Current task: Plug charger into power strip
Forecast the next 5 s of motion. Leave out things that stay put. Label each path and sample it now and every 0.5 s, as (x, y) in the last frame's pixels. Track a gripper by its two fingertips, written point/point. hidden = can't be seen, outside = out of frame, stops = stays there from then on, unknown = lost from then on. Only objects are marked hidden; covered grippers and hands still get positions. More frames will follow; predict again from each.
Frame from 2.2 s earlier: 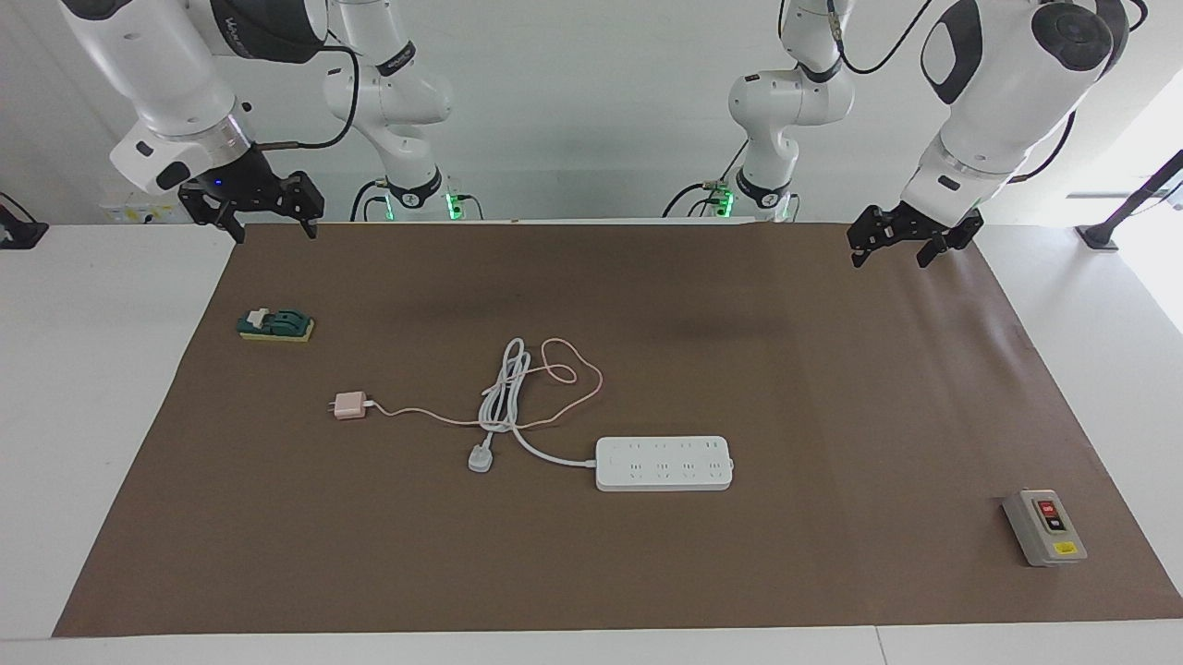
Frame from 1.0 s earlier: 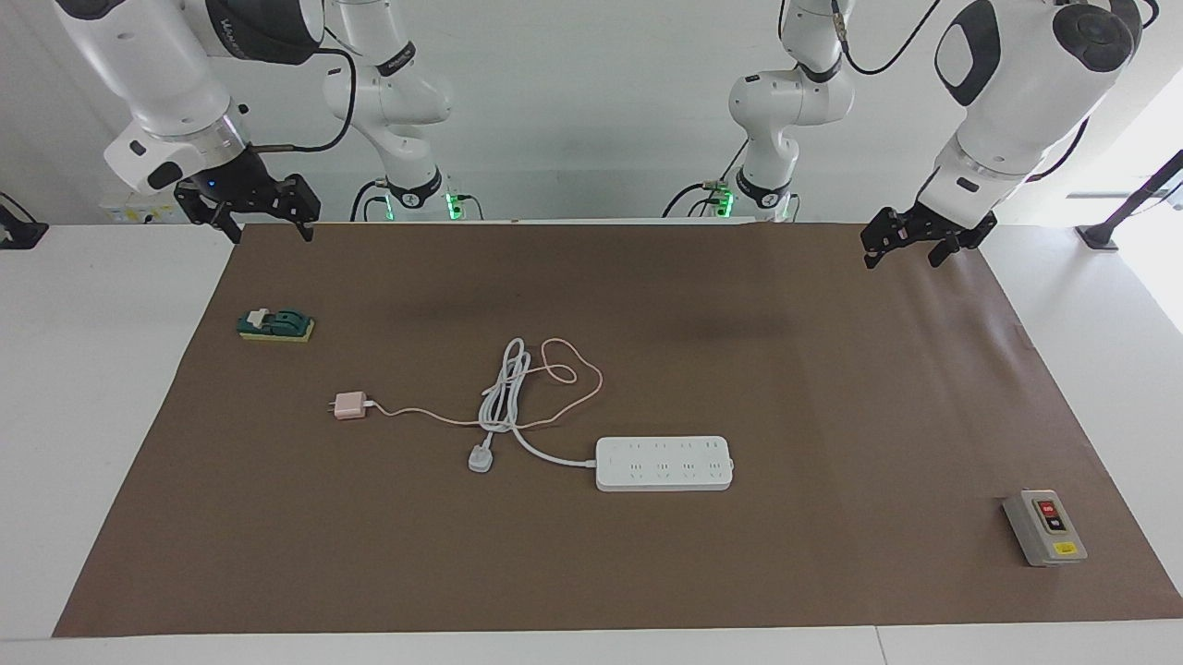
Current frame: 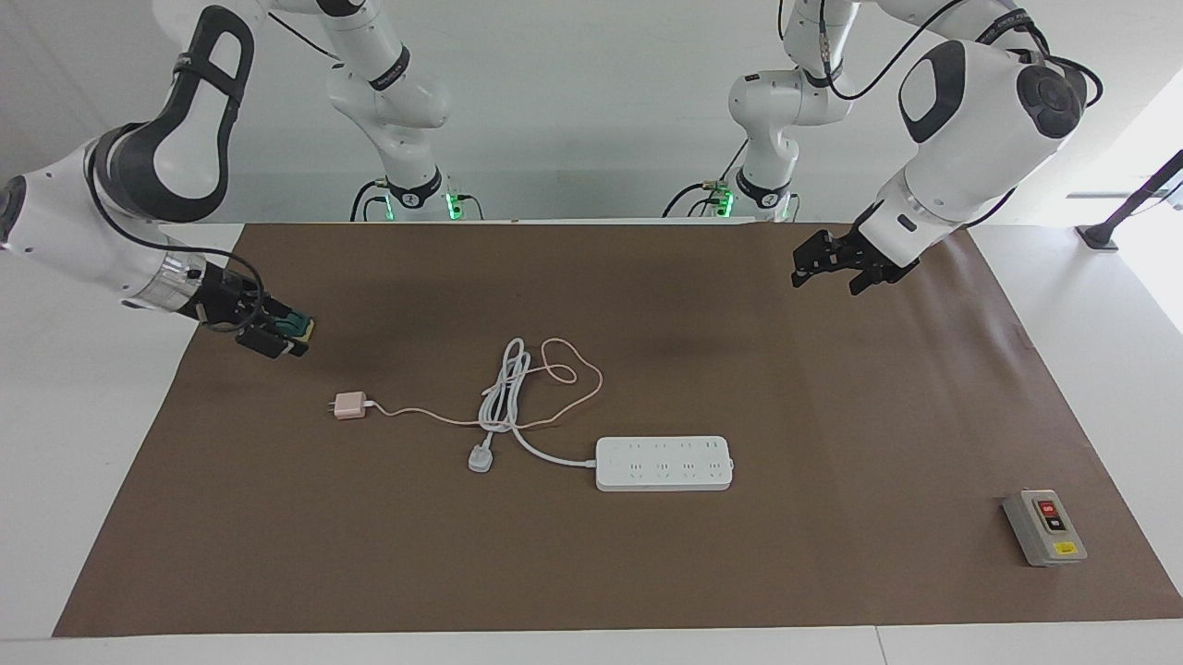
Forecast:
pink charger with cable: (349, 405) (349, 405) (349, 405) (349, 405) (351, 404) (363, 401) (427, 377) (524, 359) (602, 351) (652, 349) (671, 366)
robot's left gripper: (798, 282)/(850, 289) (752, 300)/(787, 319) (727, 315)/(730, 342) (724, 336)/(715, 369) (706, 349)/(697, 377) (686, 356)/(681, 383) stops
robot's right gripper: (289, 316)/(305, 351) (318, 360)/(323, 400) (337, 374)/(338, 416) (344, 384)/(343, 426) (351, 397)/(351, 419) (363, 396)/(364, 418) (419, 373)/(423, 396) (522, 352)/(528, 377) (597, 346)/(602, 371) (645, 341)/(651, 365) (661, 357)/(667, 382)

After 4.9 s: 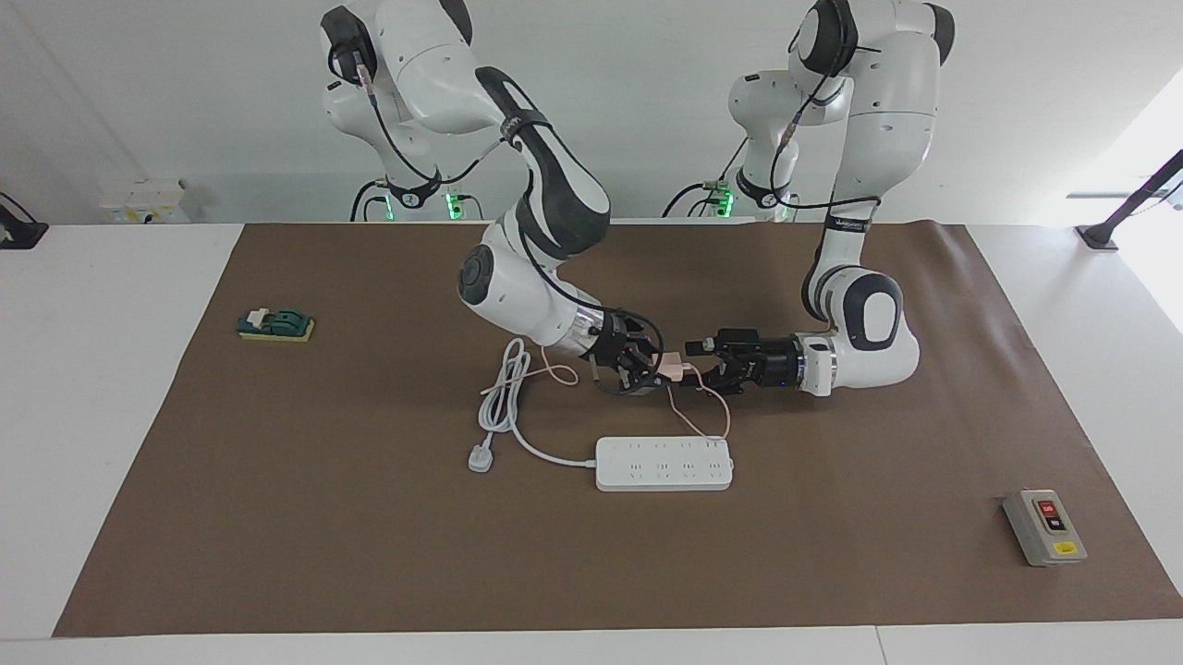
pink charger with cable: (669, 366) (684, 371) (682, 371) (686, 368) (684, 368) (693, 364) (732, 337) (780, 262) (836, 231) (861, 229) (880, 247)
robot's left gripper: (691, 352)/(684, 382) (690, 351)/(684, 382) (691, 353)/(685, 382) (686, 365)/(684, 376) (686, 364)/(684, 375) (691, 364)/(690, 376) (734, 334)/(739, 344) (785, 266)/(795, 270) (835, 231)/(848, 230) (860, 228)/(875, 226) (891, 254)/(906, 249)
robot's right gripper: (659, 357)/(665, 381) (673, 356)/(680, 380) (672, 358)/(678, 383) (674, 357)/(680, 382) (667, 354)/(676, 391) (621, 363)/(628, 413) (534, 354)/(543, 405) (423, 338)/(448, 379) (321, 324)/(367, 344) (262, 302)/(325, 304) (235, 254)/(306, 251)

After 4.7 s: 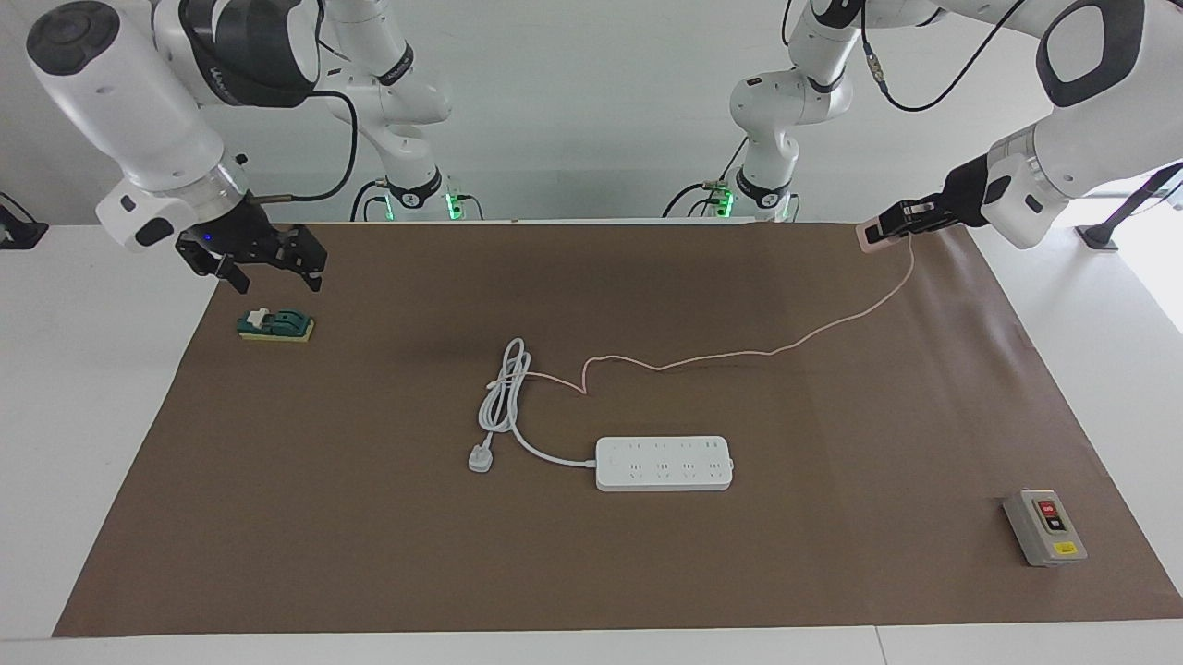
pink charger with cable: (872, 235) (884, 253) (884, 268) (808, 344) (746, 418) (735, 434) (719, 436) stops
robot's left gripper: (872, 235)/(887, 234) (886, 257)/(899, 249) (889, 272)/(899, 260) (817, 353)/(818, 336) (754, 427)/(752, 409) (744, 443)/(741, 426) (726, 446)/(723, 429) stops
robot's right gripper: (248, 288)/(315, 286) (237, 250)/(307, 248) (249, 263)/(317, 261) (246, 267)/(315, 264) (251, 260)/(319, 258) stops

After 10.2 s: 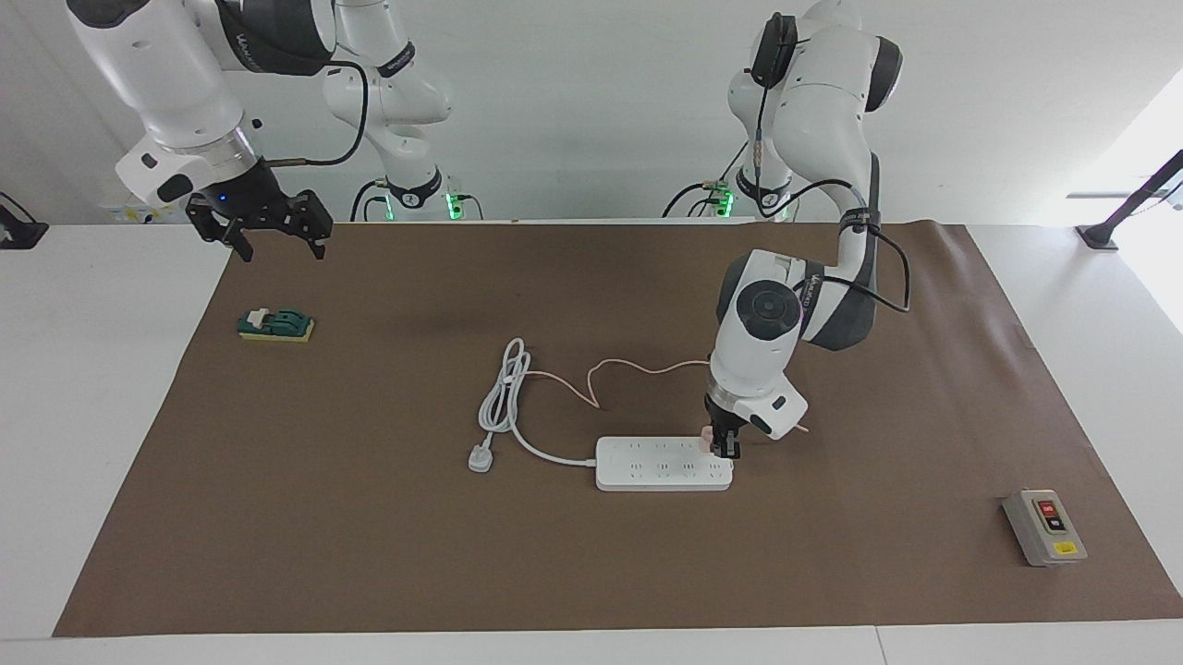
robot's left gripper: (720, 449)/(718, 432) (736, 474)/(730, 430) (792, 461)/(779, 409) (919, 407)/(925, 358) (975, 349)/(1013, 313) (953, 339)/(1002, 313) (908, 309)/(965, 291) (882, 250)/(942, 241) (868, 244)/(927, 240) stops

